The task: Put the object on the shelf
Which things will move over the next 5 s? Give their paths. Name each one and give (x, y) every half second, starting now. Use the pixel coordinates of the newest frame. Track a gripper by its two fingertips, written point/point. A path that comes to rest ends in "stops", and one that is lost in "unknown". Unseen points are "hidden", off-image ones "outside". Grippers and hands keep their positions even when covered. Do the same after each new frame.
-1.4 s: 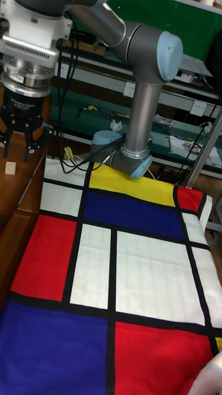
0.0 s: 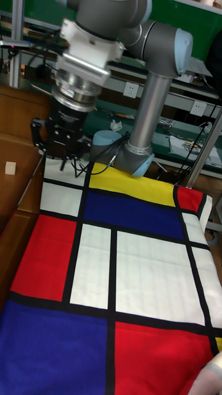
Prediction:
black two-finger gripper: (41, 165)/(61, 170) (53, 174)/(65, 177) (68, 184)/(71, 185) (77, 189)/(81, 190) (85, 193)/(88, 194) (91, 193)/(94, 194) (94, 202)/(98, 203) (98, 217)/(101, 218) (101, 232)/(104, 233) (97, 240)/(100, 241) (91, 246)/(94, 247)

